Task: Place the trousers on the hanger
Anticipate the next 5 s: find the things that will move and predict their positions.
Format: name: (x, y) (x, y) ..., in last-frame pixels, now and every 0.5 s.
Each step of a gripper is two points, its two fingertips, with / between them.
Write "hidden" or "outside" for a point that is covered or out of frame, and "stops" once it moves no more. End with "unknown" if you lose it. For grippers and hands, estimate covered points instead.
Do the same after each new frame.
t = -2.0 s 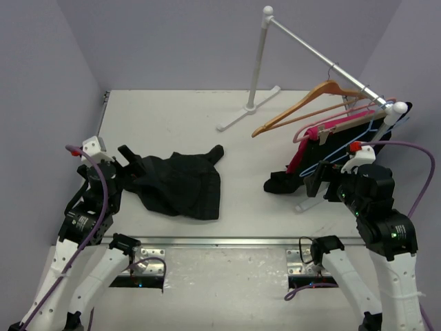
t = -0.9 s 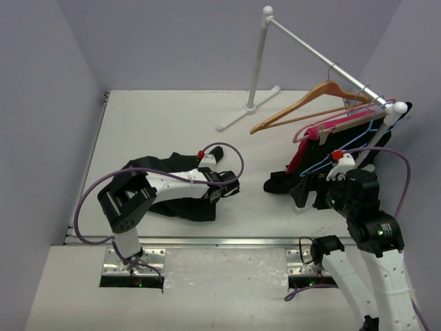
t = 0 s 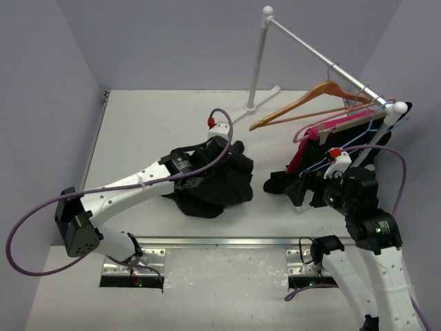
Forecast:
black trousers: (210, 180) (200, 152) (196, 161) (201, 164) (203, 164) (201, 166) (199, 170) (197, 170) (195, 170) (193, 170) (189, 169)
robot's left gripper: (225, 164)/(225, 164) (145, 115)/(145, 115) (147, 161)/(152, 145) (175, 140)/(201, 137) (163, 162)/(180, 166) (169, 149)/(169, 149) (103, 151)/(103, 151) (96, 158)/(96, 158) (99, 153)/(100, 153) (105, 153)/(105, 153) (105, 154)/(105, 154)
robot's right gripper: (286, 189)/(308, 187) (276, 185)/(295, 181) (268, 183)/(284, 177) (265, 182)/(281, 178) (265, 183)/(280, 178) (264, 183)/(278, 178) (218, 181)/(235, 172) (217, 172)/(236, 160) (218, 173)/(239, 161) (180, 176)/(199, 157) (200, 180)/(211, 165)

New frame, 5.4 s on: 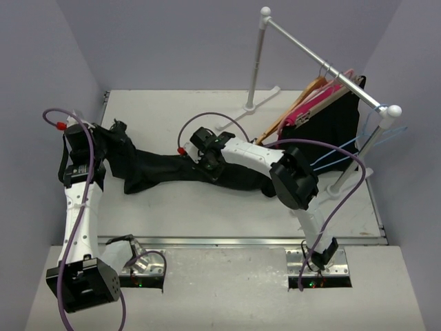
black trousers: (186, 168) (184, 153) (183, 142) (191, 163) (187, 163) (184, 165) (181, 167) (178, 169) (176, 169) (172, 172) (168, 187)
robot's left gripper: (123, 135)/(123, 135) (145, 90)/(145, 90) (88, 105)/(88, 105) (101, 135)/(101, 135) (84, 134)/(84, 134) (77, 141)/(77, 141) (64, 138)/(64, 138) (70, 132)/(70, 132) (78, 127)/(78, 127) (79, 127)/(79, 127) (74, 122)/(74, 122)
robot's right gripper: (214, 179)/(214, 179) (236, 146)/(236, 146) (248, 156)/(248, 156) (243, 154)/(243, 154) (225, 118)/(225, 117) (224, 147)/(238, 133) (235, 160)/(245, 147) (234, 179)/(243, 165) (236, 166)/(241, 158) (234, 166)/(237, 161) (242, 226)/(244, 222)

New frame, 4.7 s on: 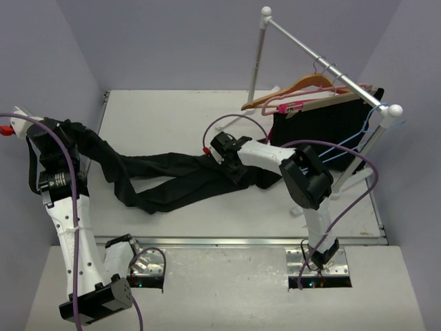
black trousers: (170, 175) (167, 198) (167, 198) (167, 198) (166, 199) (170, 200) (176, 199) stops
robot's left gripper: (76, 125)/(76, 125) (76, 122)/(76, 122) (77, 122)/(77, 122) (79, 121)/(79, 121) (79, 122)/(79, 122) (79, 122)/(79, 122) (70, 132)/(70, 132) (73, 131)/(73, 131) (78, 130)/(78, 130) (81, 128)/(81, 128) (83, 127)/(83, 127)
robot's right gripper: (236, 183)/(239, 180) (247, 231)/(248, 230) (235, 218)/(242, 208) (235, 224)/(237, 221) (214, 223)/(214, 223) (224, 180)/(224, 180) (240, 165)/(255, 152) (228, 195)/(242, 184) (211, 216)/(222, 207) (212, 221)/(221, 213) (214, 226)/(220, 219)

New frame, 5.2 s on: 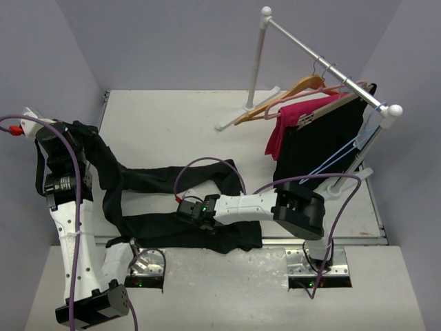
black trousers: (174, 199) (182, 199) (189, 199) (192, 196) (198, 183) (205, 168) (201, 174) (197, 176) stops
robot's left gripper: (83, 127)/(83, 127) (83, 126)/(83, 126) (83, 126)/(83, 126) (87, 121)/(87, 121) (108, 65)/(108, 65) (112, 22)/(112, 22) (108, 73)/(108, 72) (93, 96)/(106, 77) (117, 149)/(133, 132) (134, 163)/(147, 147) (129, 145)/(132, 141)
robot's right gripper: (217, 225)/(218, 223) (236, 202)/(236, 202) (283, 190)/(283, 190) (256, 181)/(263, 176) (251, 189)/(251, 189) (261, 203)/(261, 203) (249, 208)/(250, 208) (240, 208)/(242, 207) (221, 226)/(233, 212) (228, 225)/(240, 212) (243, 190)/(245, 189)

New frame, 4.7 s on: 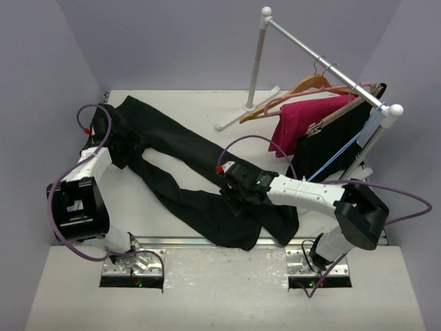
black trousers: (196, 177) (196, 177) (195, 176) (195, 176) (195, 176) (195, 175) (199, 171) (203, 170) stops
robot's left gripper: (130, 158)/(143, 142) (129, 144)/(138, 134) (150, 136)/(159, 127) (127, 144)/(141, 128) (102, 164)/(114, 142) (108, 168)/(121, 147) (104, 157)/(120, 137) (107, 149)/(121, 130) (129, 129)/(143, 112) (133, 126)/(146, 114) (130, 122)/(141, 116)
robot's right gripper: (235, 210)/(246, 202) (235, 191)/(235, 191) (228, 195)/(228, 195) (225, 193)/(238, 184) (209, 242)/(215, 226) (206, 234)/(206, 234) (207, 197)/(207, 197) (240, 191)/(240, 191) (242, 197)/(242, 197) (242, 200)/(242, 200) (242, 202)/(242, 202)

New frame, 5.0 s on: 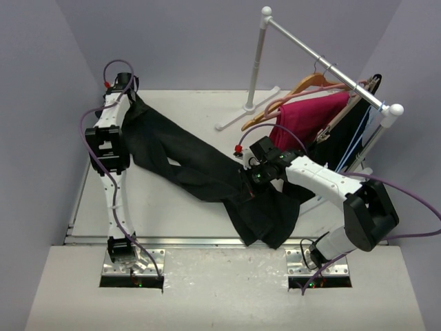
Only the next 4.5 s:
black trousers: (205, 170) (205, 170) (207, 168) (213, 166) stops
robot's left gripper: (130, 122)/(141, 116) (137, 123)/(137, 123) (127, 99)/(127, 99) (141, 83)/(141, 82) (129, 99)/(148, 90) (122, 131)/(134, 115) (126, 121)/(139, 105) (127, 116)/(140, 102) (110, 101)/(124, 82) (117, 137)/(134, 120)
robot's right gripper: (242, 202)/(242, 202) (242, 203)/(242, 203) (242, 202)/(242, 202) (245, 202)/(245, 202) (248, 200)/(248, 200) (256, 184)/(256, 184) (271, 185)/(271, 185) (263, 180)/(287, 174) (241, 212)/(256, 197) (258, 205)/(263, 201)

